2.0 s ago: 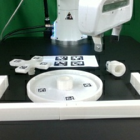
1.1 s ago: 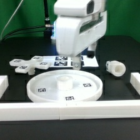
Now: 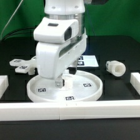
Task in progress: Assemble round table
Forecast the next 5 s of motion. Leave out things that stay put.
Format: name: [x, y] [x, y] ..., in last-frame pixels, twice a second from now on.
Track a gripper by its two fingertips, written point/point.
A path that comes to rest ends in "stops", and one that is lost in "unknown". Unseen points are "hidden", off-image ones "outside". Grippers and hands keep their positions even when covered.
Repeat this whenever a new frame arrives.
white round tabletop: [65, 87] [65, 87] [64, 88] [77, 88] [93, 89] [99, 89] stops
gripper: [61, 85]/[71, 74] [59, 89]/[69, 77] [61, 87]/[68, 80] [66, 86]/[72, 79] [90, 89]/[93, 81] [98, 89]/[101, 81] [97, 90]/[101, 79] [95, 66]/[105, 57] [107, 62]/[120, 55] [100, 60]/[118, 55] [105, 60]/[125, 56]

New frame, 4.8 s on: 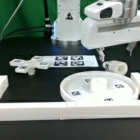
white cylindrical table leg: [115, 68] [115, 68] [115, 68] [115, 68] [115, 68] [116, 67] [117, 64] [115, 57] [112, 56] [112, 50] [112, 48]
gripper: [105, 60]/[125, 56] [104, 57]/[123, 54] [102, 54]/[123, 53] [106, 61]/[125, 60] [108, 69]/[127, 67] [111, 70]/[127, 68] [113, 68]/[126, 66] [110, 52]/[123, 50] [109, 60]/[122, 57] [105, 47]/[119, 45] [105, 46]/[119, 44]

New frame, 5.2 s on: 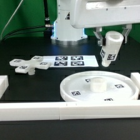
white cylindrical table leg: [112, 48] [109, 52] [105, 54] [103, 58] [102, 62] [101, 66] [99, 67] stops
gripper: [105, 46]/[120, 44] [99, 48]/[115, 47] [98, 49]/[113, 47] [95, 52]/[111, 51] [94, 56]/[109, 55] [93, 60]/[109, 59] [90, 61]/[108, 60] [89, 52]/[113, 51] [89, 48]/[114, 48] [90, 49]/[114, 48] [94, 53]/[117, 49]

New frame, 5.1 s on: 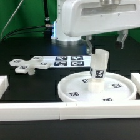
gripper: [93, 53]/[116, 49] [92, 55]/[114, 51] [88, 60]/[109, 55] [87, 61]/[108, 57] [93, 60]/[106, 57] [92, 60]/[108, 58] [91, 59]/[107, 59] [91, 59]/[106, 60] [93, 59]/[103, 61] [97, 58]/[101, 61] [94, 58]/[105, 61]

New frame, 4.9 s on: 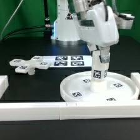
gripper: [95, 58]/[104, 62] [91, 58]/[111, 59] [90, 59]/[115, 57] [90, 61]/[115, 56] [91, 62]/[113, 55] [96, 63]/[107, 56] [98, 66]/[101, 59] [101, 66]/[97, 59] [102, 65]/[99, 60] [99, 65]/[98, 60] [94, 65]/[101, 61]

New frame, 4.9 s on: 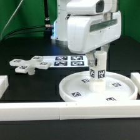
gripper: [94, 65]/[101, 61] [92, 65]/[104, 61] [90, 64]/[106, 63] [91, 63]/[106, 64] [92, 63]/[103, 65] [98, 61]/[102, 66] [101, 61]/[102, 66] [97, 61]/[106, 67] [93, 61]/[113, 64] [91, 63]/[115, 62] [89, 64]/[115, 61]

